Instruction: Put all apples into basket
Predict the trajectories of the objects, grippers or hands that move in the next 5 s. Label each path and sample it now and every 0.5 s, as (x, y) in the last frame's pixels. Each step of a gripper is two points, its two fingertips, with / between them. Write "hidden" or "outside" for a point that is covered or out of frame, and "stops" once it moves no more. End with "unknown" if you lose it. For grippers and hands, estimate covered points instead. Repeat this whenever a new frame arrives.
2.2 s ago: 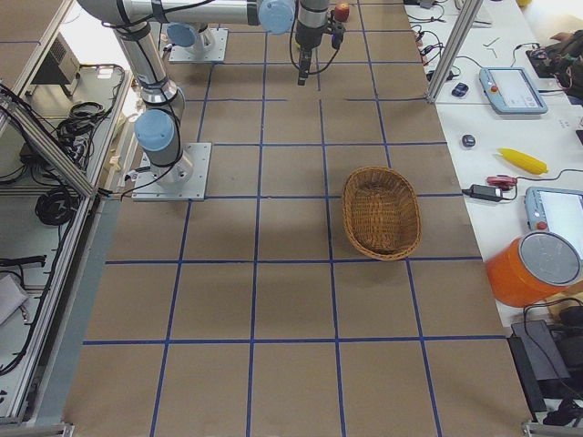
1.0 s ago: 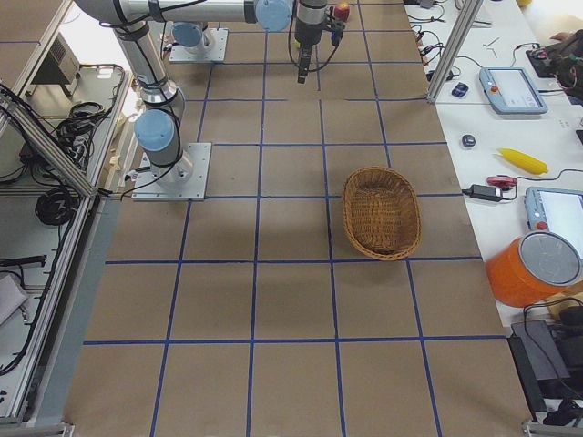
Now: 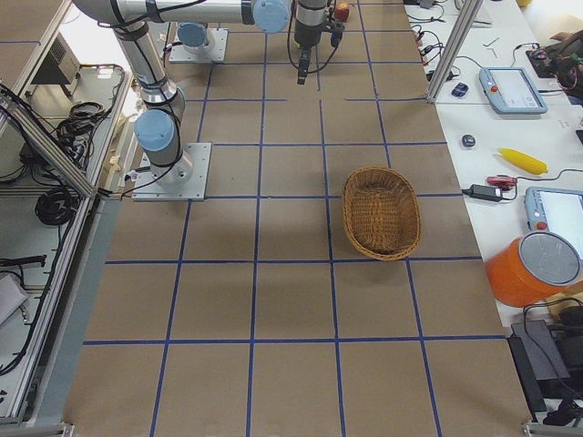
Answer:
robot's left gripper: (307, 23)/(303, 35) (305, 31)/(301, 43) (306, 35)/(304, 44) (312, 51)/(318, 59) (315, 81)/(325, 87) (317, 81)/(330, 88) (323, 47)/(332, 56) (321, 7)/(319, 20) outside/(305, 0) outside/(298, 4) (304, 6)/(295, 13)
robot's right gripper: (303, 66)/(301, 84) (304, 67)/(302, 85) (304, 67)/(301, 86) (304, 67)/(302, 85) (312, 75)/(310, 93) (317, 87)/(314, 106) (325, 80)/(326, 97) (319, 70)/(324, 86) (317, 72)/(325, 87) (314, 77)/(324, 92) (315, 80)/(325, 94)

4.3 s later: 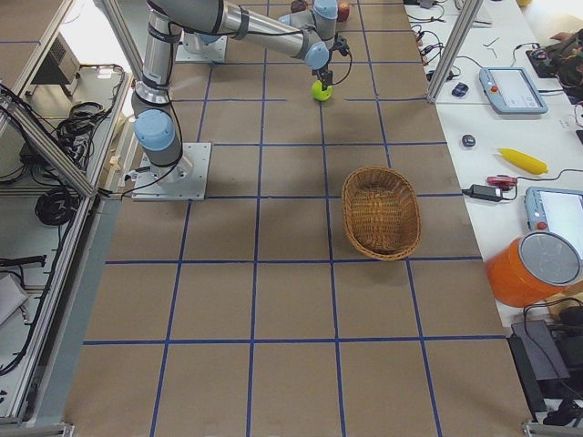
green apple: (322, 90) (322, 91) (323, 91) (324, 92) (343, 128) (364, 166) (380, 200) (377, 213) (373, 226) (370, 238) (371, 238)
dark purple apple: (299, 7) (301, 8) (303, 8) (305, 8) (309, 33) (313, 60) (316, 83) (317, 86) (317, 89) stops
robot's left gripper: outside/(299, 0) (306, 3)/(296, 10) (304, 7)/(297, 14) (308, 7)/(305, 15) (316, 32)/(314, 41) (319, 63)/(321, 73) (316, 83)/(320, 93) (319, 83)/(324, 94) (328, 56)/(334, 66) (333, 18)/(335, 28) outside/(340, 3)
robot's right gripper: (315, 76)/(324, 90) (315, 79)/(324, 93) (318, 83)/(328, 97) (323, 87)/(330, 98) (346, 105)/(350, 119) (372, 144)/(373, 160) (385, 199)/(389, 217) (384, 226)/(386, 244) (378, 217)/(382, 241) (372, 152)/(378, 174) (349, 86)/(351, 104)

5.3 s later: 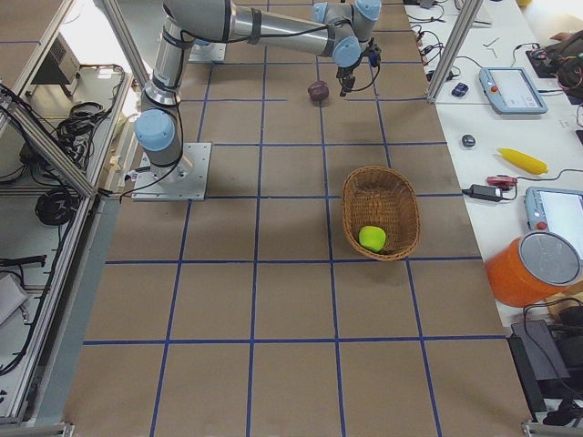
dark purple apple: (318, 91) (317, 90) (316, 90) (320, 91) (329, 96) (355, 121) (372, 151) (377, 188) (386, 205) (396, 214) (397, 216)
red-yellow apple: hidden hidden hidden (340, 12) (338, 14) (329, 28) (323, 48) (321, 77) hidden hidden (318, 96)
robot's left gripper: outside/(343, 2) outside/(340, 7) (344, 1)/(338, 12) (343, 5)/(338, 15) (339, 7)/(336, 15) (326, 19)/(327, 28) (321, 51)/(326, 61) (315, 83)/(322, 93) (314, 79)/(323, 92) (317, 44)/(322, 57) (312, 4)/(310, 17)
robot's right gripper: (337, 78)/(341, 95) (323, 70)/(328, 87) (319, 78)/(323, 93) (317, 90)/(322, 104) (329, 90)/(332, 103) (364, 109)/(364, 125) (376, 162)/(377, 180) (379, 199)/(381, 216) (376, 196)/(379, 218) (365, 136)/(367, 157) (345, 93)/(344, 110)

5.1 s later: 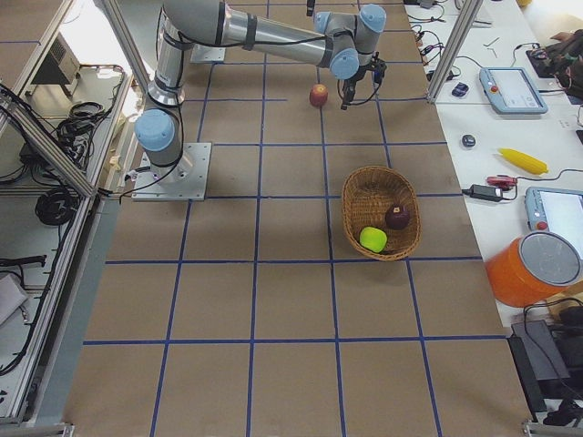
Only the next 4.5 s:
red-yellow apple: (318, 96) (318, 96) (318, 96) (327, 109) (345, 136) (363, 163) (372, 184) (376, 199) stops
robot's left gripper: outside/(308, 11) outside/(314, 1) outside outside stops
robot's right gripper: (341, 88)/(339, 104) (330, 80)/(325, 96) (322, 86)/(317, 101) (324, 92)/(320, 103) (341, 104)/(338, 119) (363, 149)/(363, 165) (374, 179)/(376, 196) (368, 177)/(372, 199) (340, 115)/(342, 135) (309, 77)/(306, 95)

